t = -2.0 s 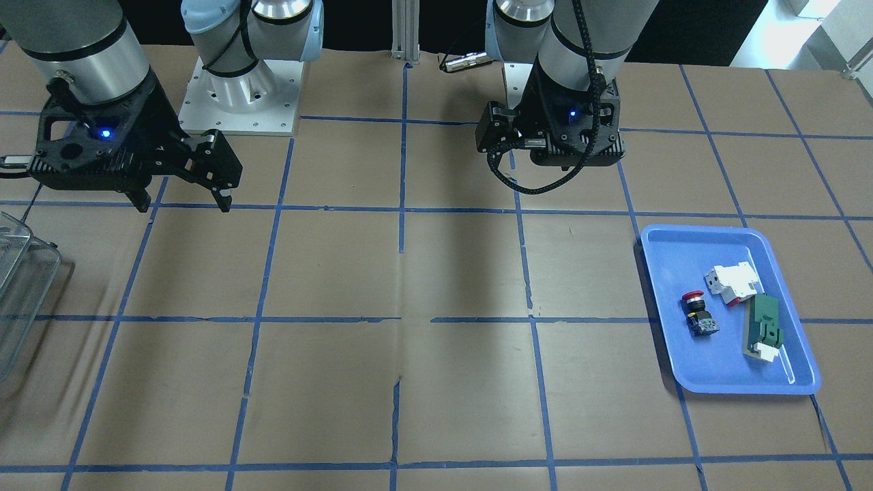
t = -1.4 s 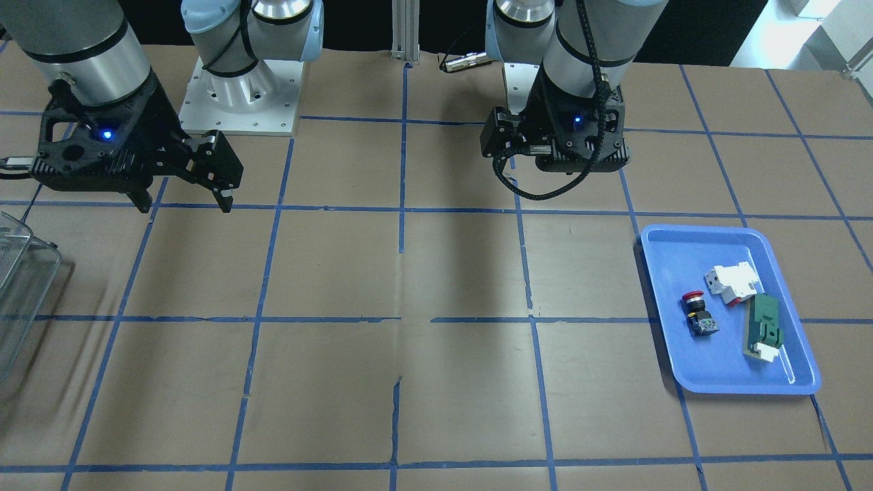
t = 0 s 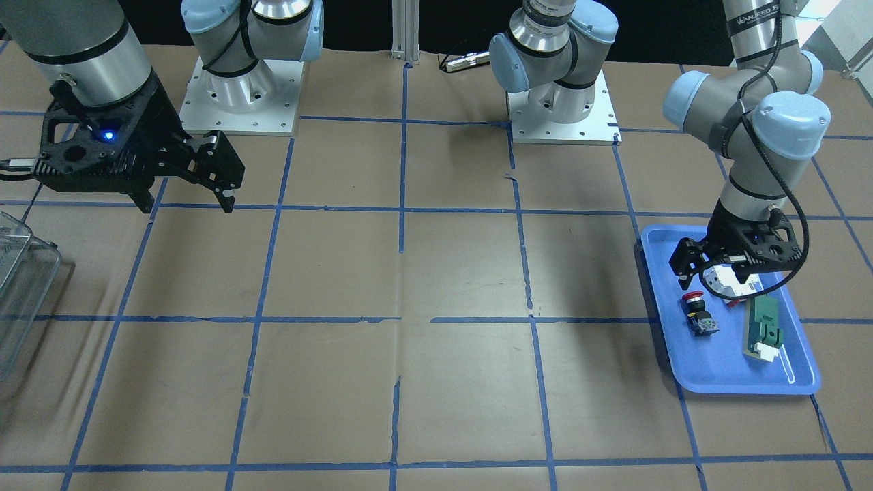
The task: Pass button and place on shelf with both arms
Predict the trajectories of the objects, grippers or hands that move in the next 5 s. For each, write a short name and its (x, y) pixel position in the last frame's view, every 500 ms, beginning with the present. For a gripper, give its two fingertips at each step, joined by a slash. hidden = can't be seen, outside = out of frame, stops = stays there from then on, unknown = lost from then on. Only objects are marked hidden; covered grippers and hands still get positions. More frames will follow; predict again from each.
red-capped push button: (700, 312) (700, 312) (700, 312) (700, 312) (700, 312) (700, 312) (700, 312) (707, 313) (715, 314) (724, 314) (739, 307)
robot's left gripper: (735, 281)/(683, 286) (740, 290)/(692, 297) (722, 301)/(676, 305) (716, 305)/(672, 306) (715, 304)/(677, 306) (716, 302)/(680, 305) (715, 303)/(679, 305) (710, 303)/(677, 305) (701, 302)/(682, 303) (724, 304)/(703, 305) (739, 296)/(713, 291)

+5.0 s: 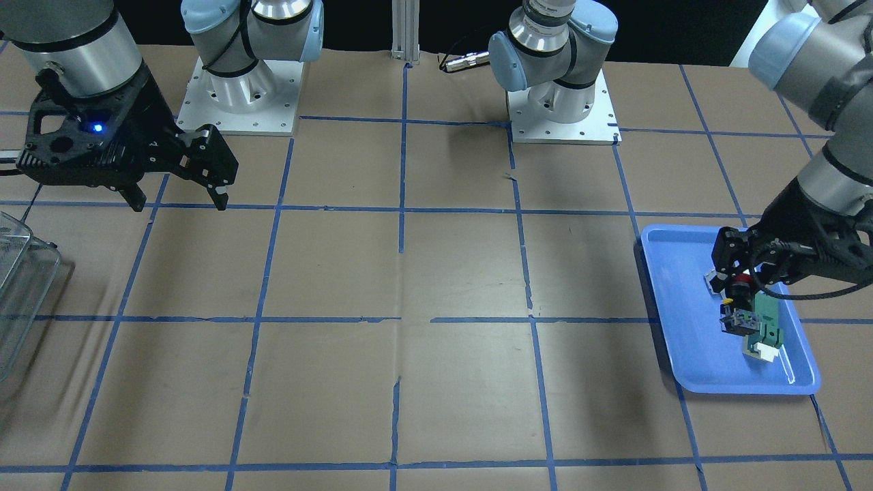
red-capped push button: (739, 307) (647, 281) (570, 261) (504, 245) (439, 228) (419, 223) stops
robot's left gripper: (739, 296)/(713, 291) (681, 286)/(652, 267) (544, 271)/(532, 246) (458, 259)/(457, 236) (436, 252)/(434, 228) stops
robot's right gripper: (217, 205)/(140, 205) (207, 210)/(131, 210) (204, 203)/(125, 206) (225, 220)/(153, 222) (284, 241)/(224, 231) (360, 267)/(310, 243) (391, 272)/(360, 230) (397, 251)/(373, 201) (401, 243)/(380, 191) (413, 246)/(396, 192) (414, 258)/(402, 204)

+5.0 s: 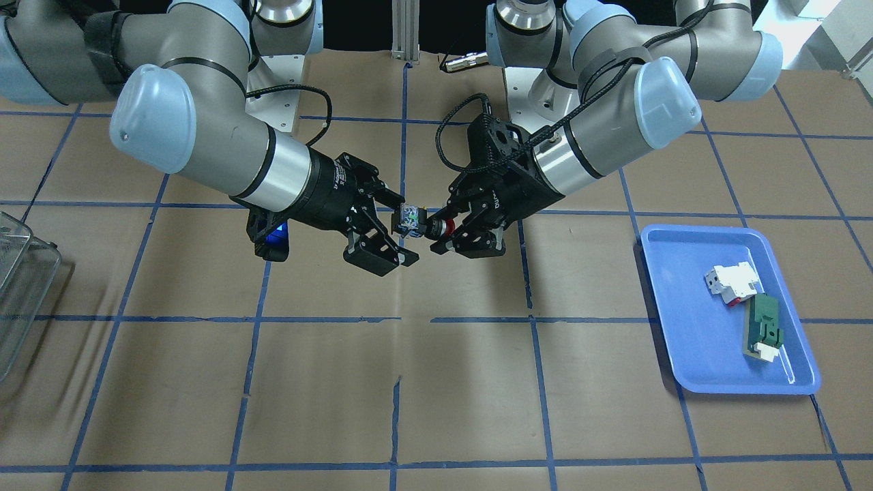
red-capped push button: (421, 224) (423, 224) (425, 224) (427, 225) (411, 236) (338, 252) (199, 243) hidden hidden hidden hidden
robot's left gripper: (433, 248)/(431, 224) (433, 248)/(431, 224) (433, 249)/(431, 225) (439, 272)/(434, 224) (444, 273)/(435, 222) (463, 276)/(447, 219) (503, 259)/(476, 198) (528, 252)/(493, 194) (541, 243)/(494, 193) (586, 237)/(525, 209) (628, 227)/(560, 220)
robot's right gripper: (414, 258)/(402, 204) (425, 244)/(416, 207) (427, 236)/(420, 212) (429, 235)/(422, 211) (412, 244)/(405, 221) (348, 259)/(336, 241) (206, 244)/(188, 232) (37, 213)/(9, 207) outside outside outside

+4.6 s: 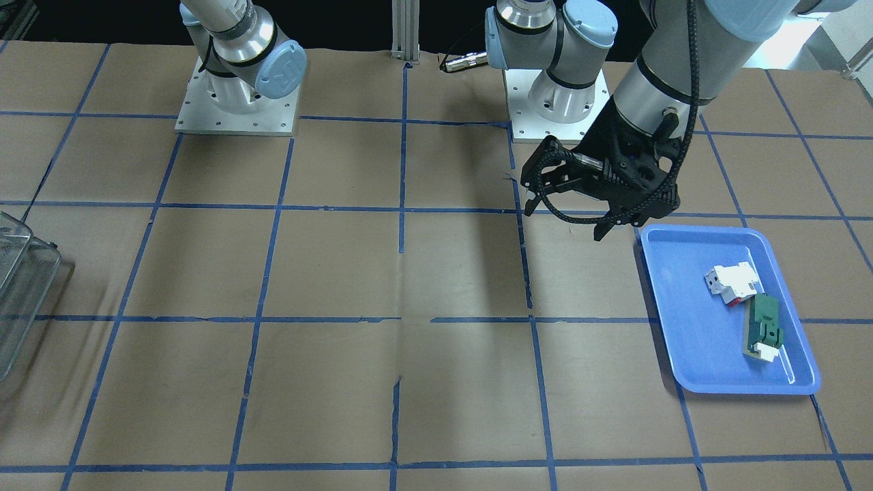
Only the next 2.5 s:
robot's left gripper: (592, 236)/(530, 212) (632, 224)/(564, 218) (637, 215)/(568, 211) (636, 218)/(567, 215) (613, 214)/(543, 208) (611, 213)/(540, 206)
robot's right gripper: outside outside outside (16, 163)/outside (211, 171)/(140, 171) (238, 177)/(165, 175)

